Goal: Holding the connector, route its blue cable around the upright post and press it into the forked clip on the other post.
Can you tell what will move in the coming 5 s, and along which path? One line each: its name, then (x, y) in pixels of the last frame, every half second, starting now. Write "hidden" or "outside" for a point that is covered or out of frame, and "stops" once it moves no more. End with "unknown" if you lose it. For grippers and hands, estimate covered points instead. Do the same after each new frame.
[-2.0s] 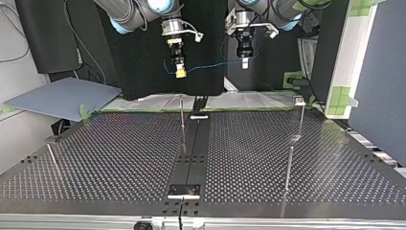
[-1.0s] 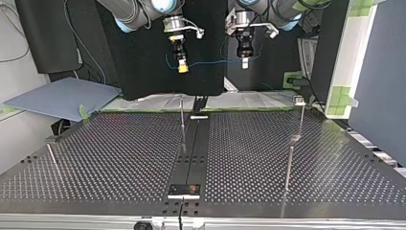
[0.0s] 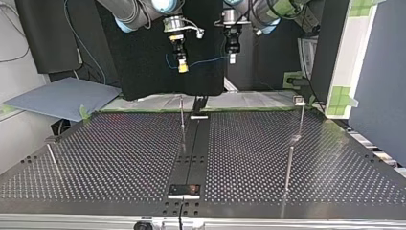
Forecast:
thin blue cable with connector: (213, 60) (213, 69) (214, 79) (221, 92) (228, 103) (238, 112) (255, 124) (271, 139) (277, 150) (276, 154) (274, 156)
robot's left gripper: (232, 61) (235, 64) (243, 78) (258, 92) (276, 105) (292, 123) (319, 141) (353, 166) (354, 175) (342, 177) (327, 178)
robot's right gripper: (184, 68) (180, 75) (178, 88) (176, 104) (173, 116) (177, 113) (178, 117) (181, 128) (187, 135) (189, 140) (198, 148)

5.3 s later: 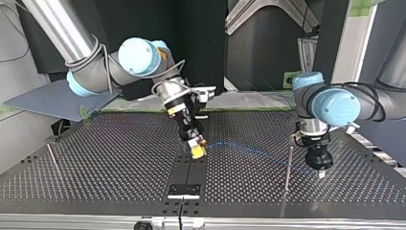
thin blue cable with connector: (271, 158) (268, 158) (263, 155) (260, 149) (256, 144) (253, 139) (250, 136) (247, 133) (244, 131) (243, 128) (243, 126)
robot's left gripper: (322, 176) (313, 173) (307, 167) (301, 164) (301, 163) (296, 160) stops
robot's right gripper: (200, 149) (202, 149) (202, 140) (203, 127) (202, 116) (199, 103) (195, 94) (186, 89) (171, 87) (168, 78) (167, 68)

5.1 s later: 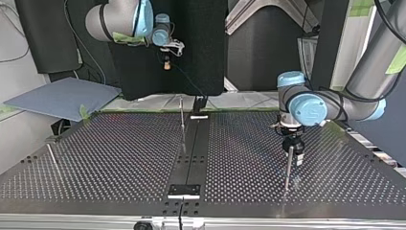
robot's right gripper: (168, 65) (167, 65) (164, 63) (161, 67) (159, 78) (151, 84) (144, 91) (142, 91) (144, 85) stops

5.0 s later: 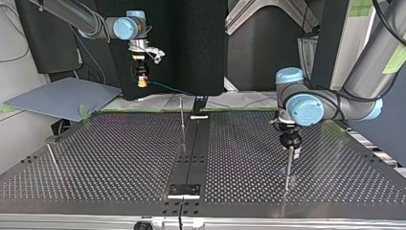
robot's left gripper: (292, 152) (285, 151) (277, 143) (276, 142) (272, 134) (271, 126) (264, 119) (265, 122) (271, 120) (271, 112) (267, 106)

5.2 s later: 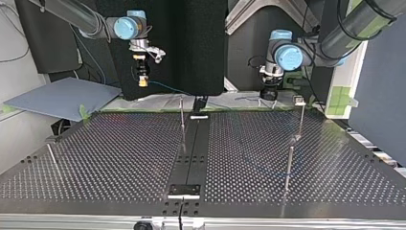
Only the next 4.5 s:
robot's left gripper: (267, 106) (264, 107) (271, 108) (282, 109) (301, 115) (309, 117) (310, 118) (288, 117) (254, 117) (239, 114)

